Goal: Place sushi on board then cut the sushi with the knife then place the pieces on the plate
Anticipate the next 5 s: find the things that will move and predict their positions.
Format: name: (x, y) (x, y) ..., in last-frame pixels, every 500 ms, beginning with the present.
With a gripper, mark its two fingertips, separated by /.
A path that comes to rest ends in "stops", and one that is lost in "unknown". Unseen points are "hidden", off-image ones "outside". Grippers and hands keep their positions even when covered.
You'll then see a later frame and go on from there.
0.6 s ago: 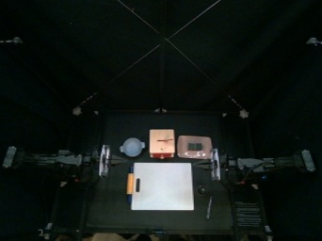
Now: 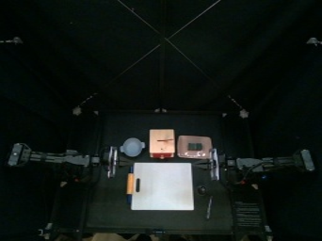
dark green sushi roll: (195, 146) (195, 146) (195, 146) (195, 146) (195, 146) (195, 146) (194, 147) (193, 149) (191, 151) (185, 163) (178, 178)
robot's left gripper: (132, 164)/(132, 165) (137, 168)/(137, 170) (140, 165)/(139, 175) (141, 164)/(139, 176) (140, 164)/(139, 176) stops
robot's right gripper: (195, 165)/(195, 164) (183, 170)/(183, 169) (188, 158)/(190, 147) (192, 155)/(195, 144) (192, 151)/(195, 141) (193, 152)/(196, 142) (192, 151)/(195, 142) (192, 150)/(195, 143) (190, 154)/(193, 147) (186, 166)/(189, 160) (178, 182)/(181, 177)

